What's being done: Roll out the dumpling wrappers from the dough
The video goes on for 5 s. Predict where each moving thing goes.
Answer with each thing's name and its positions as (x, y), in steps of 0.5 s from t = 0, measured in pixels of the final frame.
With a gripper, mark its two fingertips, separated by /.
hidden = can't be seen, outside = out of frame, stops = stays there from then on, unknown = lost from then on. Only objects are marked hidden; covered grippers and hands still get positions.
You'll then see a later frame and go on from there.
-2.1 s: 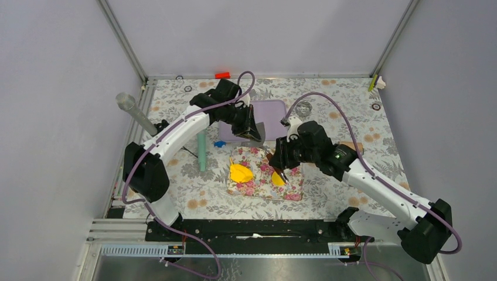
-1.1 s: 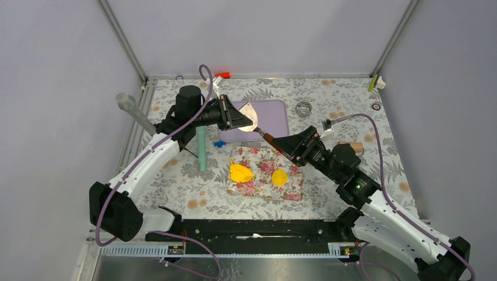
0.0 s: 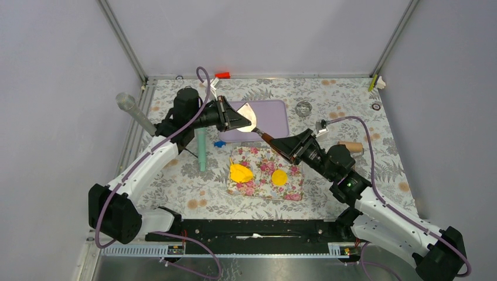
metal scraper with wooden handle: (260, 130) (259, 133) (258, 134) (258, 134) (258, 134) (263, 133) (281, 136) (307, 155) (312, 170) (309, 172) (306, 174)
robot's left gripper: (251, 122)/(251, 122) (248, 125)/(248, 125) (245, 125)/(246, 125) (245, 125)/(246, 125) (246, 125)/(246, 125) (245, 126)/(248, 125) (232, 126)/(245, 121) (214, 149)/(232, 145) (213, 174)/(230, 171) (218, 182)/(229, 180) (222, 186)/(230, 184)
robot's right gripper: (270, 140)/(271, 143) (269, 142)/(270, 145) (263, 144)/(265, 148) (265, 144)/(266, 146) (266, 142)/(266, 146) (269, 142)/(269, 145) (297, 131)/(300, 134) (312, 153)/(318, 154) (315, 170)/(321, 170) (314, 171)/(320, 172) (311, 170)/(317, 172)

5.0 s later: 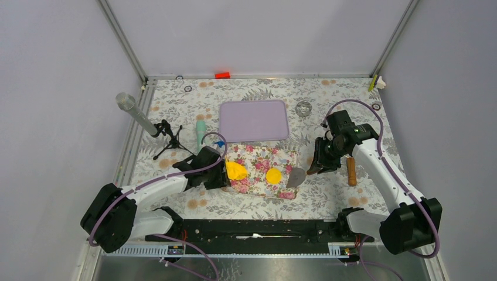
metal scraper with wooden handle: (306, 174) (304, 173) (302, 172) (302, 172) (303, 174) (302, 176) (299, 177) (299, 178) (301, 181) (296, 178) (291, 176)
robot's right gripper: (311, 170)/(317, 172) (311, 170)/(317, 171) (309, 170)/(315, 171) (307, 170)/(312, 171) (308, 173)/(313, 175) (307, 176)/(312, 179) (305, 177)/(309, 180) (306, 178)/(310, 180) (307, 183)/(311, 187) (301, 180)/(305, 184) (297, 181)/(300, 184)

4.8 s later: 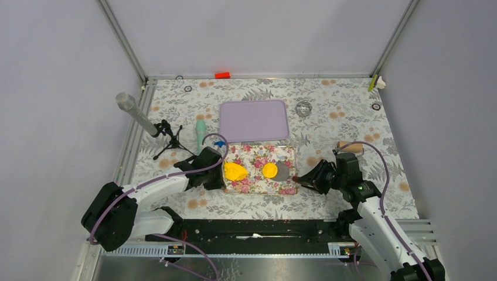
metal scraper with wooden handle: (294, 176) (286, 176) (283, 175) (283, 169) (272, 142) (255, 113) (246, 112) (244, 111) stops
round yellow dough wrapper: (269, 170) (266, 170) (265, 170) (265, 163) (253, 135) (236, 108) (230, 110) stops
robot's left gripper: (224, 187)/(225, 187) (225, 187)/(225, 187) (224, 187)/(226, 186) (221, 183)/(232, 182) (214, 151)/(235, 152) (194, 136)/(218, 134) (190, 139)/(213, 137) (189, 141)/(212, 138) stops
robot's right gripper: (298, 181)/(301, 184) (290, 183)/(294, 186) (289, 180)/(292, 183) (291, 177)/(294, 180) (284, 151)/(287, 154) (257, 109)/(260, 112) (247, 118)/(251, 120) (247, 112)/(252, 112) (241, 113)/(246, 113) (241, 112)/(246, 110) (247, 112)/(253, 110)

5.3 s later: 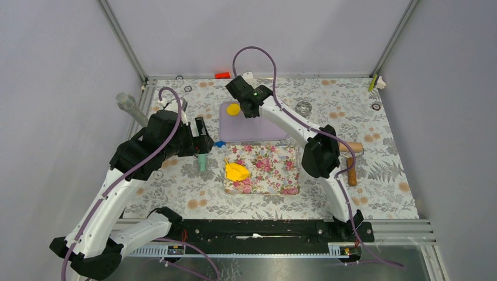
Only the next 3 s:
metal scraper with wooden handle: (249, 106) (314, 104) (341, 109) (343, 113) (344, 114) stops
robot's right gripper: (254, 112)/(259, 110) (315, 106)/(320, 108) (349, 113)/(350, 118) (349, 114)/(350, 119) (351, 106)/(356, 124) (368, 104)/(379, 123) (353, 130)/(368, 147)

